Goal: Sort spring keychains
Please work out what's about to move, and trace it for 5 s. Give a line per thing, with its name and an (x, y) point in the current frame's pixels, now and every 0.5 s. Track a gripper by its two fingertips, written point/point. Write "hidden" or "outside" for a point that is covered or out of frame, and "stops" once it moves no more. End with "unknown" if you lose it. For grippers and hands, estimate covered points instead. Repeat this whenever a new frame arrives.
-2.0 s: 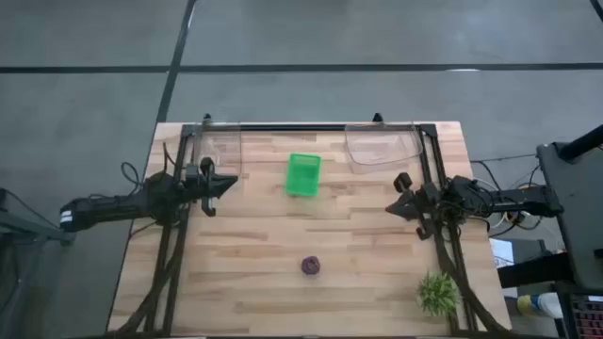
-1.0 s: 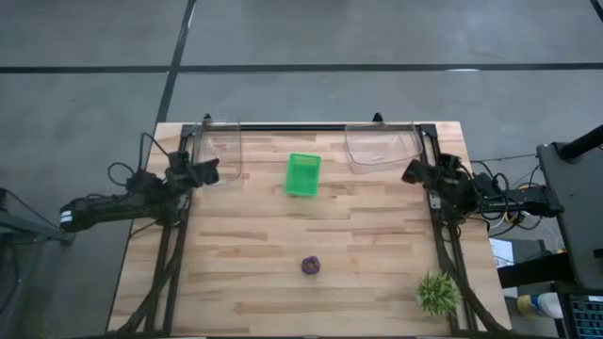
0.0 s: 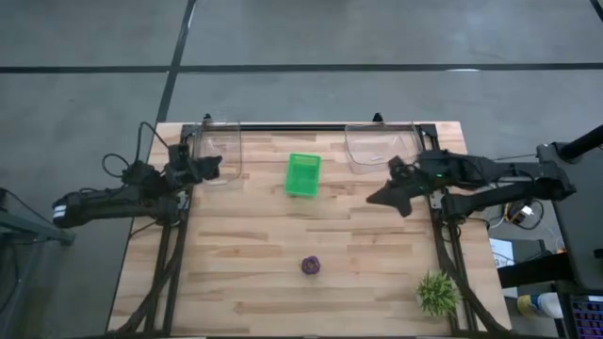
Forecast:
robot's right gripper: (364, 202)/(364, 202) (329, 229)/(330, 227) (313, 258)/(318, 249) (313, 252)/(318, 244) (315, 257)/(321, 249) (315, 260)/(320, 252) (312, 262)/(317, 254) (315, 262)/(320, 254) (312, 263)/(317, 256) stops

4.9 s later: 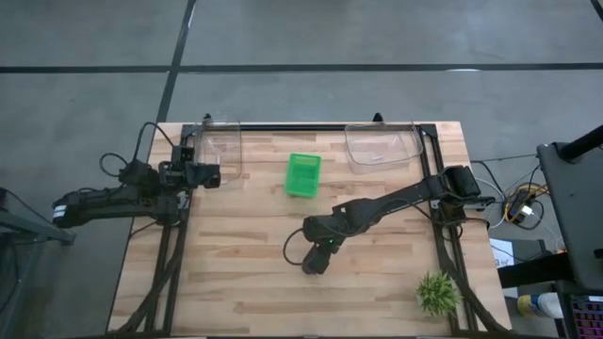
purple spring keychain: hidden hidden hidden hidden hidden hidden (358, 158) (373, 136) (380, 138) (382, 148) (381, 151)
black spring keychain: hidden (316, 273) (323, 280) (335, 291) (345, 299) stops
robot's right gripper: (314, 261)/(315, 259) (314, 260)/(315, 260) (314, 259)/(314, 259) (313, 255)/(313, 255) (325, 231)/(325, 231) (340, 191)/(340, 190) (358, 154)/(359, 154) (375, 131)/(375, 131) (381, 135)/(381, 135) (383, 145)/(383, 145) (381, 145)/(381, 145)

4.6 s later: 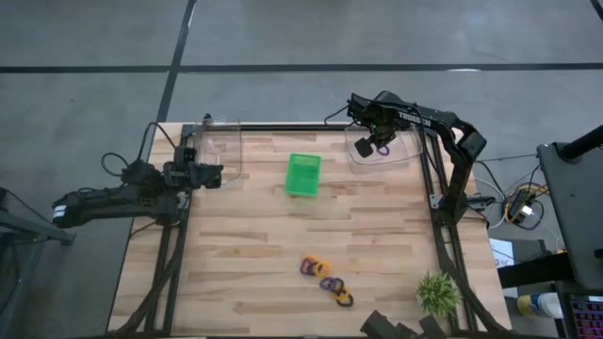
robot's right gripper: (383, 146)/(383, 145) (381, 145)/(381, 145) (379, 146)/(382, 144) (378, 148)/(385, 143) (377, 149)/(385, 144) (361, 150)/(367, 144) (341, 171)/(347, 164) (330, 207)/(333, 198) (320, 251)/(321, 240) (321, 273)/(323, 262) (322, 286)/(324, 276)

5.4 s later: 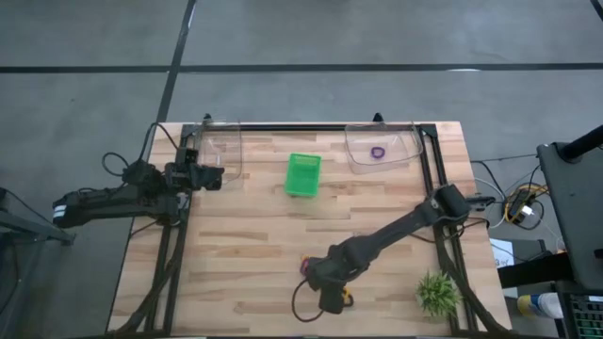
robot's right gripper: (327, 294)/(328, 284) (331, 296)/(331, 286) (331, 294)/(331, 287) (332, 291)/(333, 290) (330, 292)/(330, 291) (330, 291)/(330, 290) (330, 290)/(330, 290) (324, 280)/(324, 280) (321, 253)/(321, 252) (334, 204)/(334, 203) (357, 144)/(358, 144)

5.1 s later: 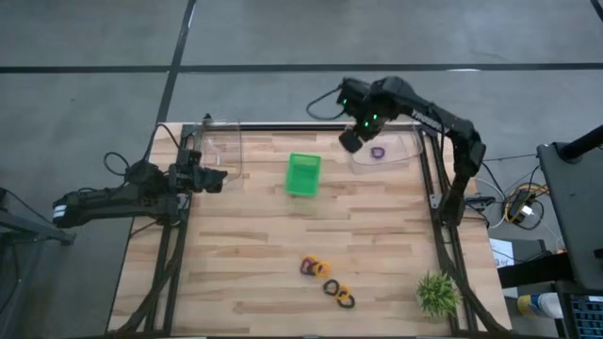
purple spring keychain: hidden (382, 135) (385, 148) (373, 158) (373, 158) (373, 158) hidden hidden hidden (373, 158) (373, 158)
robot's left gripper: (234, 176)/(234, 176) (234, 175)/(234, 175) (234, 175)/(234, 175) (234, 175)/(234, 175) (234, 175)/(234, 175) (234, 175)/(234, 175) (235, 176)/(235, 176) (251, 193)/(251, 193) (268, 210)/(268, 214) (290, 236)/(289, 241) (302, 247)/(301, 253)
robot's right gripper: (362, 137)/(362, 137) (376, 138)/(376, 138) (381, 151)/(381, 151) (376, 150)/(382, 147) (361, 154)/(367, 150) (340, 177)/(344, 172) (319, 199)/(323, 194) (313, 210)/(317, 204) (314, 211)/(318, 205) (319, 208)/(324, 201) (323, 212)/(327, 205)

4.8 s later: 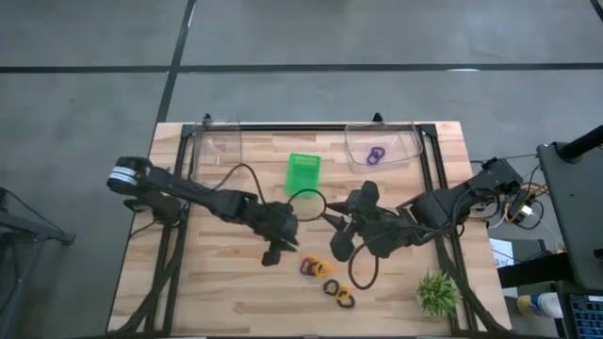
purple spring keychain: (308, 267) (308, 267) (308, 267) (307, 267) (306, 266) (303, 264) (302, 262) (302, 250) (298, 205) (299, 181) (302, 172)
robot's left gripper: (299, 246)/(297, 251) (305, 254)/(304, 260) (306, 257)/(305, 262) (309, 259)/(308, 264) (307, 259)/(305, 264) (307, 258)/(306, 262) (307, 258)/(307, 258) (302, 250)/(302, 250) (298, 199)/(298, 199) (297, 167)/(297, 167) (299, 165)/(299, 165)
robot's right gripper: (322, 213)/(326, 206) (323, 211)/(327, 204) (323, 211)/(328, 203) (323, 212)/(327, 204) (322, 211)/(327, 203) (323, 208)/(327, 201) (323, 205)/(328, 198) (327, 197)/(332, 190) (333, 198)/(338, 191) (329, 194)/(335, 187) (310, 193)/(323, 179)

